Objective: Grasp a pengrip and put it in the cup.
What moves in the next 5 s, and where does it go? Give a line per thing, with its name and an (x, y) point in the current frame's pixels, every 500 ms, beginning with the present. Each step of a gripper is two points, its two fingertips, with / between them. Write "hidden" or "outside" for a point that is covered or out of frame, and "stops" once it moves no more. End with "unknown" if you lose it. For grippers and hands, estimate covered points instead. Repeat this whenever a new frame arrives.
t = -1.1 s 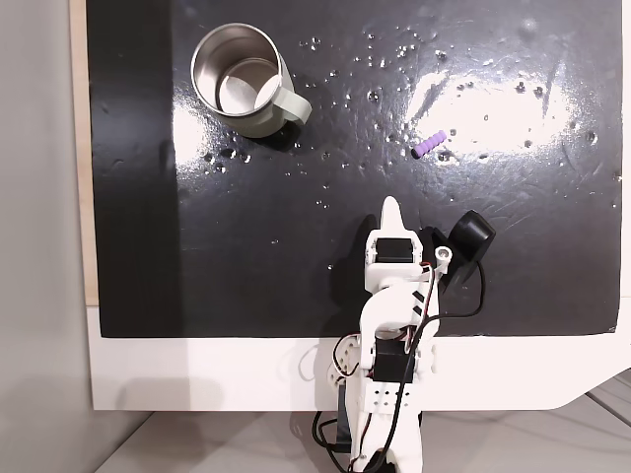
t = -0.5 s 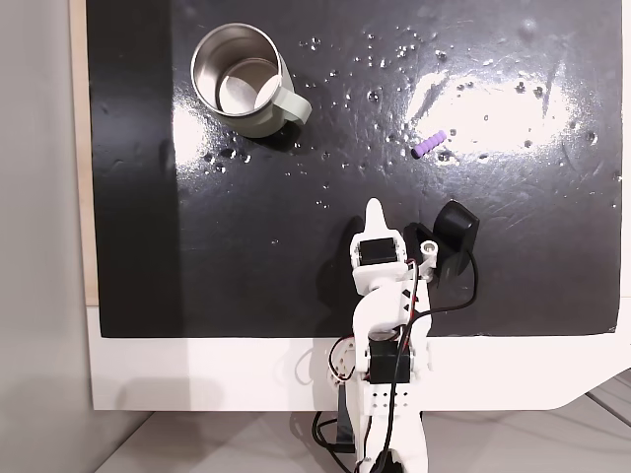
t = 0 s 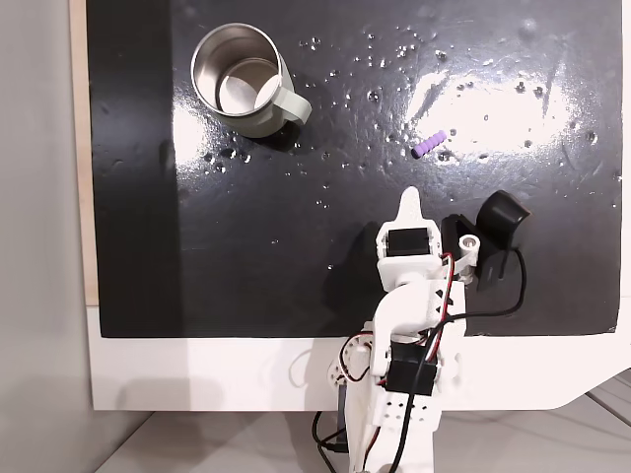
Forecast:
gripper: (418, 190)/(418, 190) (442, 158)/(442, 158) (454, 154)/(448, 134) (446, 149)/(436, 117) (438, 147)/(428, 116) (437, 146)/(437, 143) (416, 145)/(416, 145) (380, 123)/(380, 123) (324, 76)/(324, 76) (289, 44)/(289, 44) (218, 61)/(218, 61)

